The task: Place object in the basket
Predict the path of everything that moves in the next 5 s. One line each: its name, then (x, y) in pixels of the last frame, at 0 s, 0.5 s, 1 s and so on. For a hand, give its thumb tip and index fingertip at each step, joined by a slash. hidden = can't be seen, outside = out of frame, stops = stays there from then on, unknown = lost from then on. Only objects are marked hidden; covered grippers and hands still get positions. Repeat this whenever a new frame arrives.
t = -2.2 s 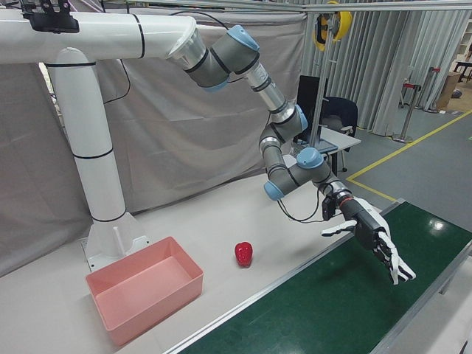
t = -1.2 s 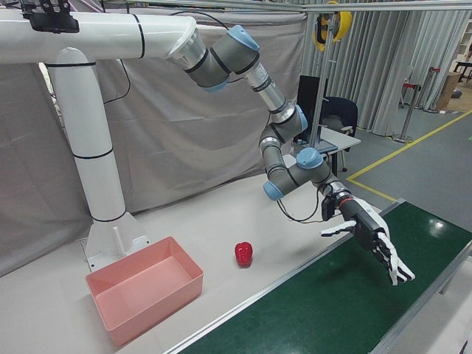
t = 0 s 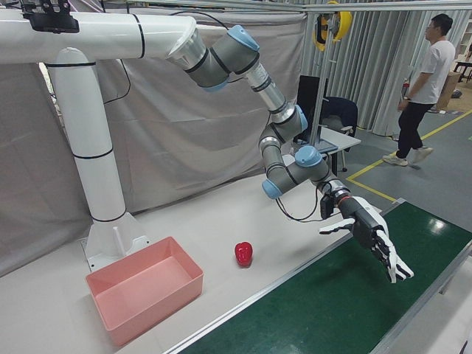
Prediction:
red plush toy: hidden (193, 353) (201, 353) (212, 353) (222, 353) (233, 353) (243, 350) (253, 344) (263, 338) (272, 331) (280, 324)

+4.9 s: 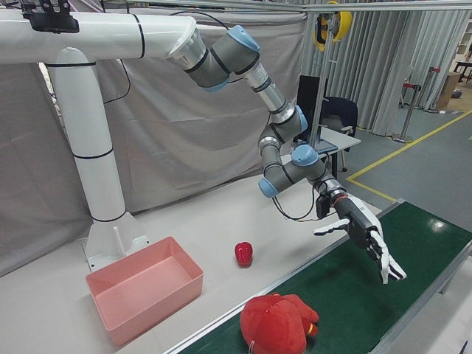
red plush toy: (278, 326) (286, 320) (294, 314) (302, 308) (309, 302) (316, 297) (321, 293) (326, 289) (331, 285) (321, 271) (307, 253)
five-fingered robot hand: (315, 234)/(385, 283) (312, 238)/(382, 287) (309, 242)/(379, 291) (307, 246)/(379, 294) (306, 249)/(380, 296) (301, 251)/(375, 300) (299, 255)/(366, 301) (298, 261)/(357, 301) (297, 266)/(348, 302) (289, 257)/(332, 282) (280, 245)/(316, 258)

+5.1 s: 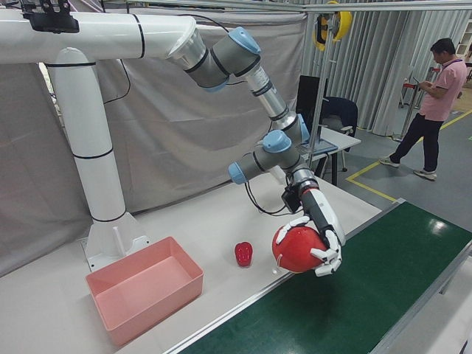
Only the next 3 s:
red plush toy: (303, 249) (253, 253) (204, 257) (154, 261) (140, 288) (136, 299) (135, 299)
five-fingered robot hand: (277, 242)/(311, 251) (229, 242)/(253, 255) (180, 242)/(195, 258) (131, 243)/(137, 262) (131, 230)/(132, 275) (135, 217)/(136, 267) (139, 205)/(141, 247)

